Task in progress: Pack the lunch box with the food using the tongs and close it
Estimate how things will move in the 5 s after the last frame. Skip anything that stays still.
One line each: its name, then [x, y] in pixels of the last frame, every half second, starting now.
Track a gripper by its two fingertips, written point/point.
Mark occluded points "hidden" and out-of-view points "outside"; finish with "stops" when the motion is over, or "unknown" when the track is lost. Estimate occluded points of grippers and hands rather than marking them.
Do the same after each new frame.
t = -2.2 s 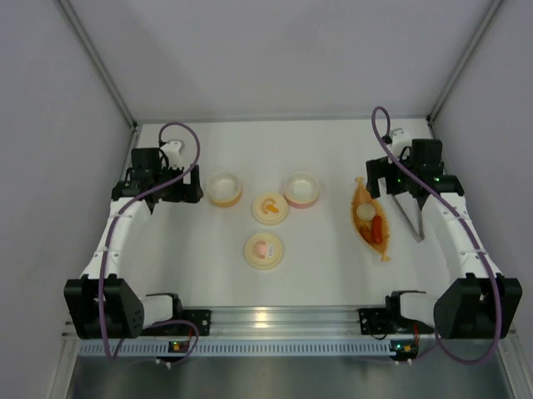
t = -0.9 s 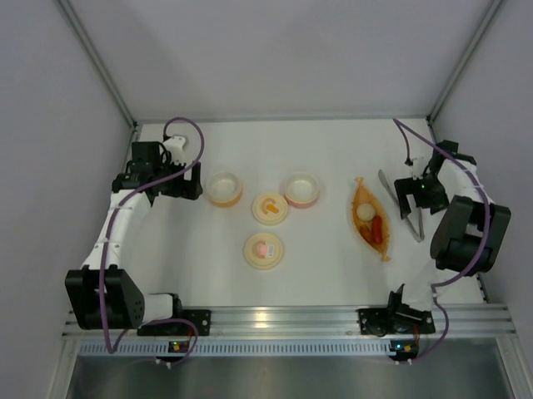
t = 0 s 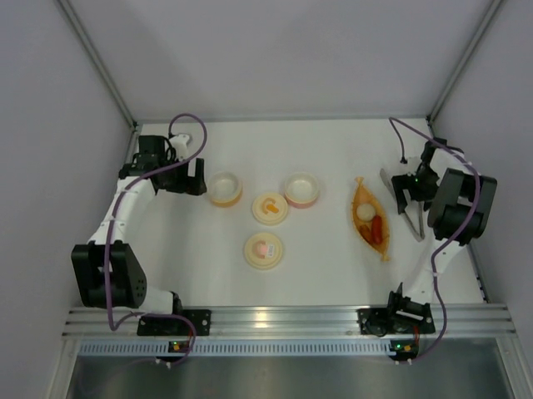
metal tongs: [410, 202] [411, 200] [412, 193] [413, 175] [404, 158] [402, 178] [401, 199] [400, 208] [400, 213] stops
robot's right gripper: [399, 213]/[423, 210] [403, 211]/[420, 209] [404, 205]/[413, 204] [409, 183]/[415, 182] [400, 166]/[405, 163] [396, 188]/[402, 183] [397, 208]/[403, 202] [396, 220]/[405, 211] [399, 226]/[407, 217] [399, 227]/[407, 220] [403, 224]/[405, 222]

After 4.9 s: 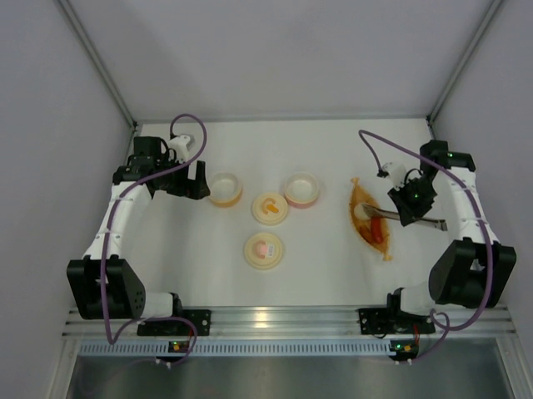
metal tongs: [402, 217] [404, 204] [391, 189] [362, 181] [346, 181] [339, 177] [339, 178] [339, 180] [346, 181] [356, 179] [374, 193]
round cream bun: [363, 211] [362, 193] [347, 177] [318, 175] [304, 180] [301, 178] [301, 180] [301, 183] [303, 186] [306, 188] [306, 190]
robot's right gripper: [403, 224]/[405, 222] [404, 215]/[407, 213] [398, 191]/[400, 189] [358, 189]/[360, 187] [346, 189]/[347, 187] [340, 184]/[341, 182] [340, 184]/[342, 183] [341, 187]/[343, 185] [340, 191]/[345, 185] [341, 188]/[347, 180] [388, 209]/[397, 203]

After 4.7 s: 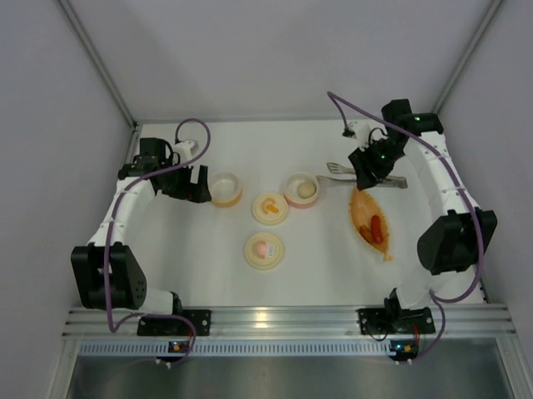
metal tongs: [361, 178] [385, 206] [408, 233] [406, 233] [405, 234] [405, 234] [405, 227] [406, 234] [405, 236] [404, 233] [400, 234]
robot's right gripper: [359, 188]/[367, 180] [399, 224]/[409, 218] [403, 240]/[413, 235] [401, 241]/[409, 237] [399, 243]/[409, 239] [404, 243]/[411, 239] [404, 231]/[407, 230] [405, 242]/[412, 238] [401, 247]/[410, 241] [400, 240]/[410, 236] [397, 244]/[405, 240]

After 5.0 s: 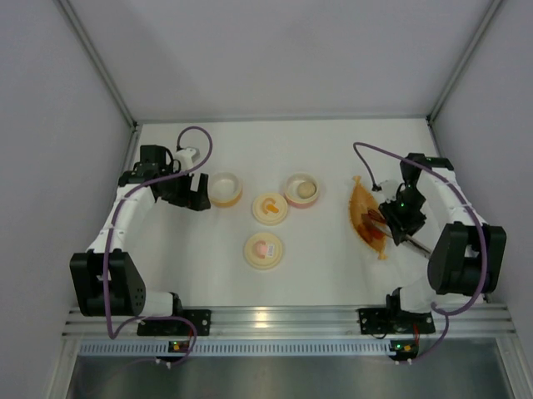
metal tongs: [400, 234] [395, 221] [391, 214] [393, 219] [393, 219] [392, 209] [360, 177] [299, 168] [263, 168] [249, 171] [250, 178]
red sausage: [372, 226] [371, 220] [366, 216] [365, 217] [364, 217] [365, 209] [327, 175] [265, 170] [230, 168] [217, 170] [219, 179]
robot's left gripper: [187, 199]/[210, 206] [187, 200]/[210, 206] [187, 200]/[210, 207] [187, 200]/[211, 207] [187, 200]/[211, 206] [188, 200]/[211, 206] [188, 197]/[211, 200] [176, 190]/[197, 186] [177, 191]/[197, 186] [171, 189]/[189, 181] [173, 190]/[191, 181]
robot's right gripper: [397, 244]/[404, 240] [395, 229]/[399, 227] [390, 222]/[395, 219] [392, 228]/[401, 224] [393, 230]/[398, 227] [392, 215]/[397, 212] [372, 187]/[377, 184] [298, 174]/[301, 171] [259, 177]/[262, 174] [250, 179]/[253, 177] [252, 190]/[255, 187]

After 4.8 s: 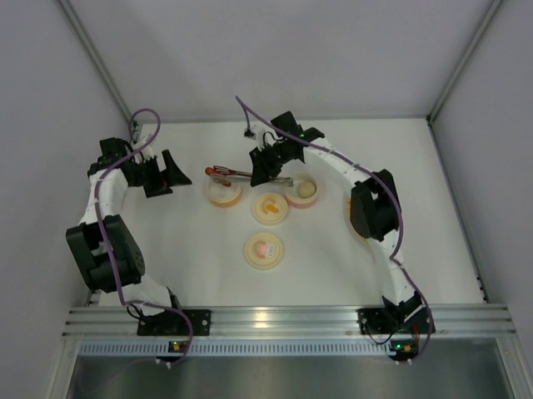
metal tongs: [250, 176] [251, 182] [251, 183] [259, 181] [281, 173] [327, 181] [406, 217] [410, 228] [405, 232] [402, 237] [403, 237]
red sausage: [218, 177] [220, 184] stops
robot's right gripper: [251, 185]/[253, 183] [252, 192]/[254, 189] [254, 194]/[257, 191] [252, 194]/[258, 187] [255, 183]/[260, 178] [339, 192]/[345, 187] [406, 225]/[412, 222] [407, 237]/[413, 234] [400, 242]/[407, 238] [399, 245]/[406, 242] [403, 248]/[407, 246]

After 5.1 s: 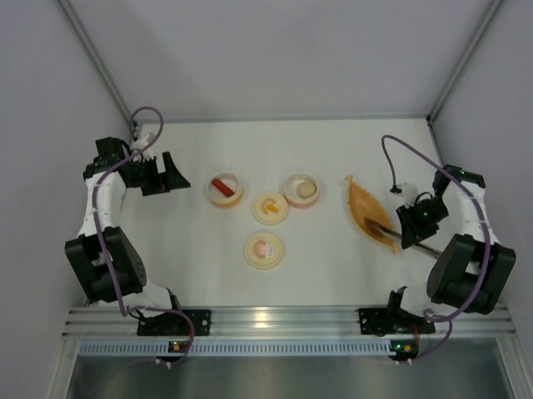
metal tongs: [403, 237] [406, 234] [408, 233] [407, 234] [406, 232] [403, 224] [403, 219] [403, 216] [404, 221] stops
brown chicken wing: [374, 228] [373, 228] [373, 228] [373, 227] [372, 226] [370, 223] stops
robot's right gripper: [404, 247]/[407, 246] [401, 235]/[409, 231] [405, 242]/[414, 237] [402, 244]/[411, 241] [403, 242]/[407, 241] [400, 230]/[404, 229] [401, 223]/[404, 222] [399, 224]/[406, 221] [403, 225]/[412, 223] [400, 237]/[409, 235] [400, 230]/[408, 229]

